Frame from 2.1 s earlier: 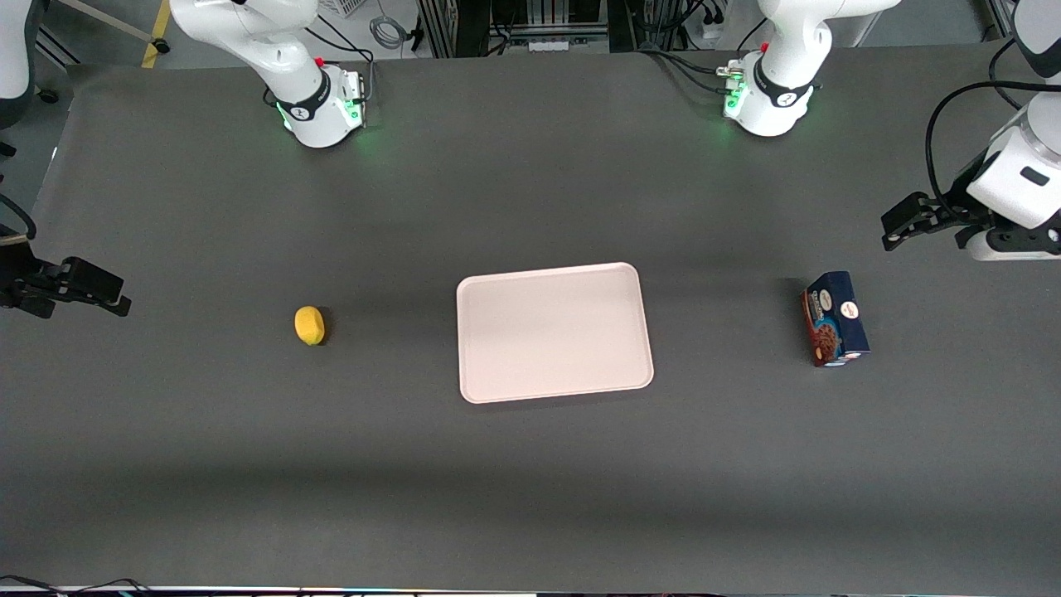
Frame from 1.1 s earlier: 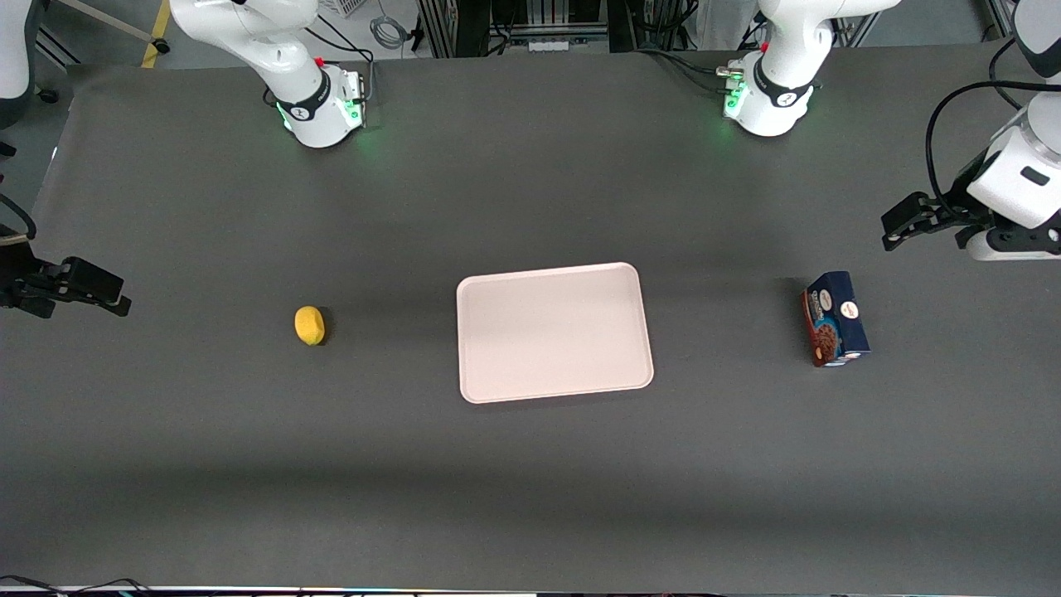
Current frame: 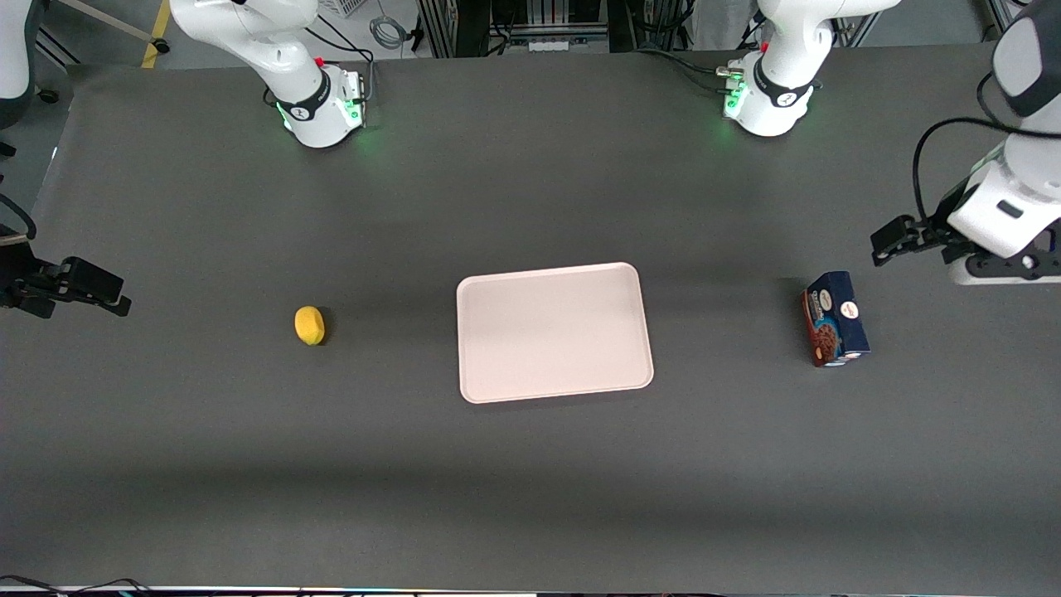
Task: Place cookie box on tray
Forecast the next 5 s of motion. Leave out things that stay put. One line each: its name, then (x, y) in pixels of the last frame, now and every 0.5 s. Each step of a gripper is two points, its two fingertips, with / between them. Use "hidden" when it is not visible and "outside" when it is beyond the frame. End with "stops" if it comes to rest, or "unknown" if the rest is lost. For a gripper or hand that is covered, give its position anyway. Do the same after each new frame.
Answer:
blue cookie box: (834, 318) (834, 318) (834, 318) (834, 318) (834, 318) (834, 318) (834, 318) (834, 318) (835, 318) (841, 316) (867, 306)
right gripper: (872, 244)/(879, 260) (834, 284)/(849, 292) (824, 298)/(844, 305) (818, 308)/(840, 312) (815, 315)/(838, 317) (814, 318)/(837, 319) (814, 320)/(837, 320) (816, 320)/(837, 320) (820, 320)/(836, 320) (828, 319)/(842, 319) (857, 314)/(872, 314)

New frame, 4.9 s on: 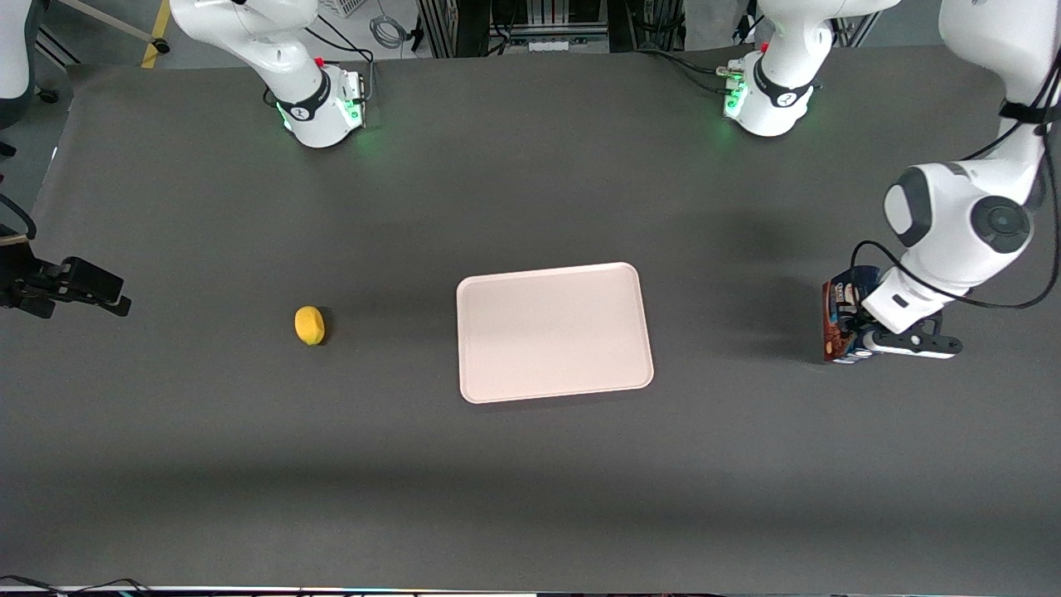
blue cookie box: (852, 313) (927, 277) (890, 270) (728, 249) (647, 273) (624, 299) (613, 313) (609, 321) (613, 326) stops
right gripper: (842, 320)/(857, 320) (918, 290)/(932, 289) (884, 285)/(899, 282) (721, 255)/(736, 252) (639, 282)/(657, 279) (612, 304)/(636, 303) (600, 318)/(626, 317) (596, 325)/(623, 325) (600, 329)/(626, 329) (603, 334)/(634, 332) (594, 337)/(644, 332)

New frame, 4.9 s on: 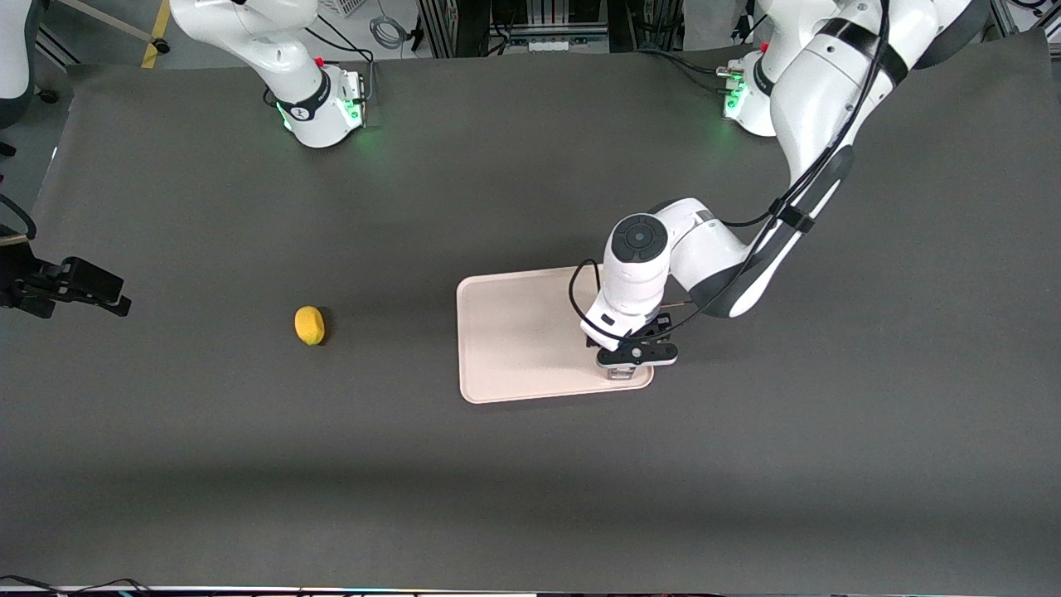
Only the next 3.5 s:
right gripper: (595, 337)/(643, 332) (592, 337)/(647, 332) (589, 338)/(650, 333) (658, 324)/(711, 323) (776, 324)/(818, 322) (859, 311)/(885, 309) (876, 250)/(884, 264) (880, 221)/(887, 240)

